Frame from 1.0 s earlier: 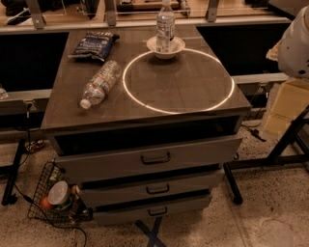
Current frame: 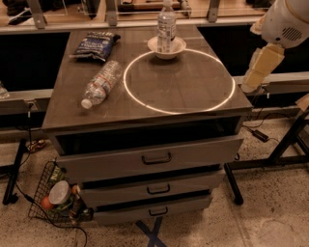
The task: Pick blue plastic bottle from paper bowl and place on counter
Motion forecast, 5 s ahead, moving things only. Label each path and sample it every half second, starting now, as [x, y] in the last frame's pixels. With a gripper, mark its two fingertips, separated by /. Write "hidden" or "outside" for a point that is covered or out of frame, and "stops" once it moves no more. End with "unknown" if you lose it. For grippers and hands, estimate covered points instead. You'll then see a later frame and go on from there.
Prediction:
blue-labeled clear plastic bottle: [166, 27] [166, 27] [166, 27] [166, 27] [166, 27] [166, 27] [166, 27] [165, 26] [165, 25] [174, 14] [191, 9]
robot gripper: [246, 90]/[252, 65] [226, 68]/[233, 44] [202, 37]/[210, 16] [190, 39]/[200, 19] [171, 34]/[182, 19] [158, 30]/[168, 16] [149, 30]/[159, 17] [152, 24]/[159, 14] [154, 18]/[158, 11] [164, 4]/[167, 0] [182, 0]/[184, 0]

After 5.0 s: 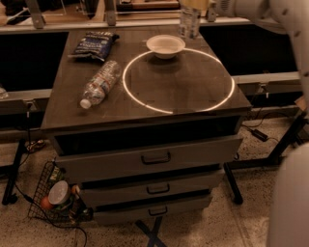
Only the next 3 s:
blue-labeled clear plastic bottle: [191, 9] [195, 28] [193, 42] [192, 49] stops
robot gripper: [182, 0]/[184, 0] [184, 22]/[187, 14] [181, 39]/[186, 29] [180, 48]/[185, 37] [180, 49]/[185, 38] [180, 58]/[191, 39] [193, 60]/[204, 39]

